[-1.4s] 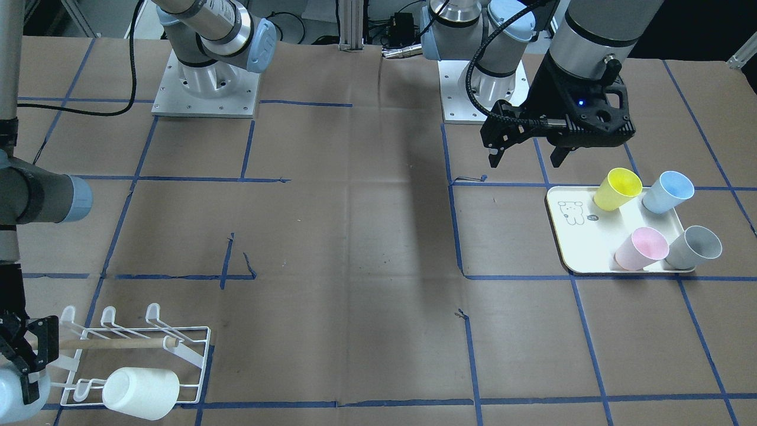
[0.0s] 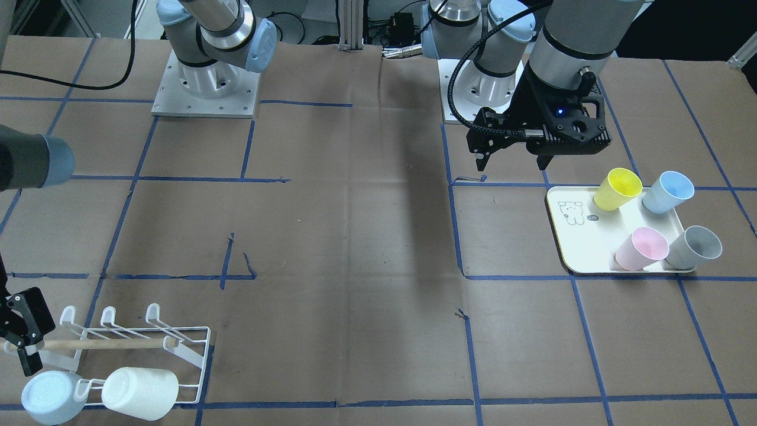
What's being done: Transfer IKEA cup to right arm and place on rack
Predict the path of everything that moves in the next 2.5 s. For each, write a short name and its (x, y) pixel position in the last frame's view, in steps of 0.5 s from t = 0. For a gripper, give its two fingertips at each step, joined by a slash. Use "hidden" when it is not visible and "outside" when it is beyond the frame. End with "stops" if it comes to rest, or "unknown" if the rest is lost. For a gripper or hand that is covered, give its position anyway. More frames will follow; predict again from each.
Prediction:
robot's right gripper: (32, 375)/outside (68, 294)/(6, 299) (140, 193)/(79, 189) (202, 154)/(140, 154) (207, 153)/(145, 155) (210, 154)/(147, 155)

